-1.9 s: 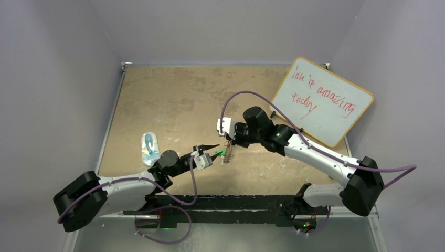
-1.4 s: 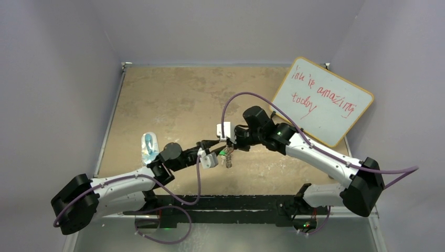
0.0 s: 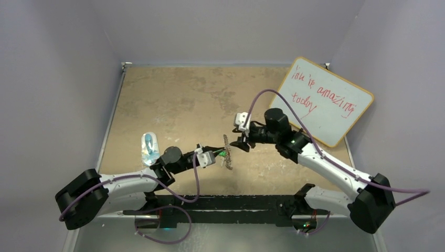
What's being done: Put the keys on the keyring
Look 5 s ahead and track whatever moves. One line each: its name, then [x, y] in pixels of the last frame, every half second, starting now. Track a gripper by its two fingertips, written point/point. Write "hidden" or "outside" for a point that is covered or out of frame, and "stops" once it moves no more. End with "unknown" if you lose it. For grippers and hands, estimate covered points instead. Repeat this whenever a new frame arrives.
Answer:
key with green tag: [222, 155] [222, 162] [220, 166] [219, 166] [219, 162] [219, 153] hidden hidden hidden hidden hidden
robot's left gripper: [225, 148]/[226, 149] [224, 145]/[224, 146] [224, 145]/[224, 146] [224, 146]/[224, 147] [218, 136]/[222, 145] [217, 137]/[221, 145] [222, 140]/[223, 144] [224, 140]/[224, 141] [222, 139]/[222, 141] [222, 140]/[222, 141] [220, 143]/[221, 144]
robot's right gripper: [230, 143]/[232, 131] [229, 148]/[229, 144] [226, 149]/[226, 144] [225, 146]/[225, 146] [228, 137]/[228, 137] [225, 140]/[225, 140] [223, 142]/[223, 142] [224, 141]/[224, 141] [224, 141]/[224, 141] [223, 142]/[223, 135] [226, 136]/[228, 129]

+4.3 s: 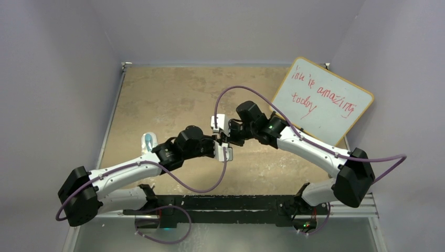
robot's left gripper: [222, 139]/[222, 140] [220, 143]/[221, 144] [221, 141]/[222, 142] [221, 141]/[221, 142] [219, 142]/[220, 143] [220, 143]/[221, 144] [221, 143]/[221, 144] [221, 144]/[222, 145] [221, 143]/[222, 144] [215, 132]/[220, 143] [216, 139]/[218, 146]
robot's right gripper: [223, 142]/[224, 139] [227, 136]/[229, 126] [224, 143]/[224, 135] [223, 141]/[223, 141] [222, 141]/[222, 141] [222, 145]/[222, 142] [225, 141]/[226, 134] [222, 145]/[221, 140] [221, 144]/[221, 144] [223, 136]/[223, 136] [222, 140]/[222, 140]

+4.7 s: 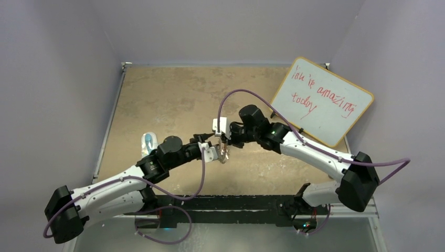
key with green tag: [220, 158] [223, 158] [226, 159] [229, 158] [227, 157] [225, 163] [217, 167] stops
robot's left gripper: [215, 134]/[219, 143] [218, 141]/[218, 146] [220, 140]/[221, 146] [222, 140]/[222, 143] [222, 140]/[222, 142] [217, 145]/[218, 146] stops
robot's right gripper: [223, 140]/[223, 140] [222, 140]/[222, 140] [222, 141]/[222, 141] [222, 141]/[222, 141] [222, 141]/[222, 141] [226, 140]/[228, 128] [222, 145]/[222, 138] [220, 142]/[220, 141] [220, 144]/[220, 144] [222, 147]/[223, 143] [221, 146]/[222, 137]

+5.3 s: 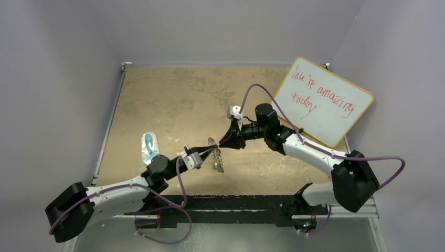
robot's left gripper: [217, 145]/[218, 146] [217, 145]/[218, 146] [217, 145]/[218, 146] [217, 145]/[218, 146] [217, 146]/[218, 147] [217, 146]/[218, 147] [217, 146]/[218, 146] [217, 145]/[218, 146] [217, 145]/[218, 146] [217, 145]/[218, 146] [212, 132]/[217, 142]
robot's right gripper: [219, 144]/[219, 142] [219, 145]/[219, 145] [220, 146]/[220, 138] [218, 146]/[218, 144] [218, 147]/[218, 147] [215, 150]/[215, 149] [220, 154]/[220, 148] [217, 149]/[217, 143] [215, 149]/[215, 145] [215, 148]/[215, 148] [218, 142]/[218, 142]

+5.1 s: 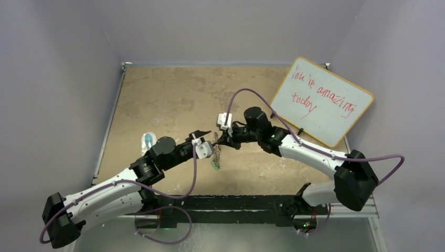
metal keyring disc: [216, 150] [213, 151] [213, 152] [211, 153] stops
robot's left gripper: [212, 132]/[216, 142] [209, 142]/[211, 147] [212, 145]/[213, 146] [211, 145]/[211, 146] [211, 147]/[211, 148] [212, 146]/[213, 147] [213, 147]/[213, 148] [213, 147]/[214, 148] [214, 146]/[214, 147] [211, 146]/[211, 147] [208, 147]/[209, 148]

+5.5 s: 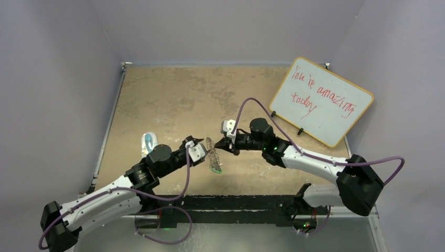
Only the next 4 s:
metal keyring disc: [213, 155] [213, 154] [213, 154] [213, 153] [210, 154] [210, 155] [212, 153] [217, 148] [222, 146]
key with red tag: [215, 147] [214, 147] [213, 147] [213, 147] [211, 148] [209, 147] hidden hidden [226, 142]
robot's left gripper: [205, 139]/[210, 149] [208, 141]/[212, 150] [211, 142]/[213, 147] [211, 145]/[212, 146] [209, 145]/[209, 146] [208, 145]/[209, 146] [212, 142]/[212, 143] [224, 133]/[225, 134] [200, 109]/[215, 119]
robot's right gripper: [214, 145]/[214, 145] [214, 145]/[214, 145] [214, 146]/[214, 146] [214, 146]/[214, 146] [213, 145]/[213, 145] [210, 146]/[210, 146] [218, 144]/[221, 134] [227, 135]/[238, 121] [241, 128]/[256, 118]

